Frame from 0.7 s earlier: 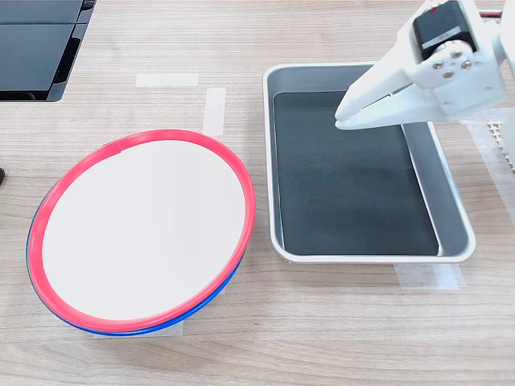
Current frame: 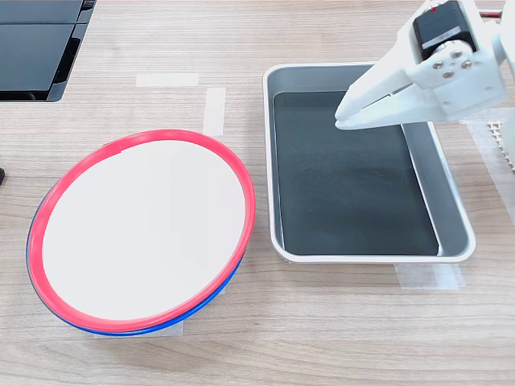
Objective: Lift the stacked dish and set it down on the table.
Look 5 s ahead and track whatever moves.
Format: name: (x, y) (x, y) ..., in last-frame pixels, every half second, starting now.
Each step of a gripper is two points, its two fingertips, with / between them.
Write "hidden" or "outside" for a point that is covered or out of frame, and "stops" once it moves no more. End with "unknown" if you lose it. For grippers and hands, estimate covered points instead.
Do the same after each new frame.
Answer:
red-rimmed white dish: (142, 231) (142, 231) (142, 231) (142, 231) (142, 230) (145, 226) (146, 208) (146, 130) (147, 70) (152, 77) (159, 80)
white robot gripper: (336, 117)/(337, 125) (339, 122)/(343, 130) (330, 132)/(338, 140) (273, 167)/(294, 171) (229, 193)/(259, 195) (235, 188)/(258, 189) (238, 170)/(254, 172) (227, 102)/(239, 114) (218, 50)/(228, 69) (220, 60)/(231, 78) (224, 63)/(237, 81)

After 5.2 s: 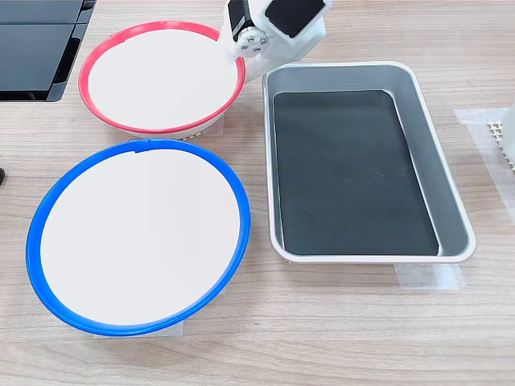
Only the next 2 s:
white robot gripper: (226, 63)/(240, 81) (247, 69)/(274, 74) (281, 87)/(299, 94) (316, 106)/(323, 114) (336, 117)/(337, 125)

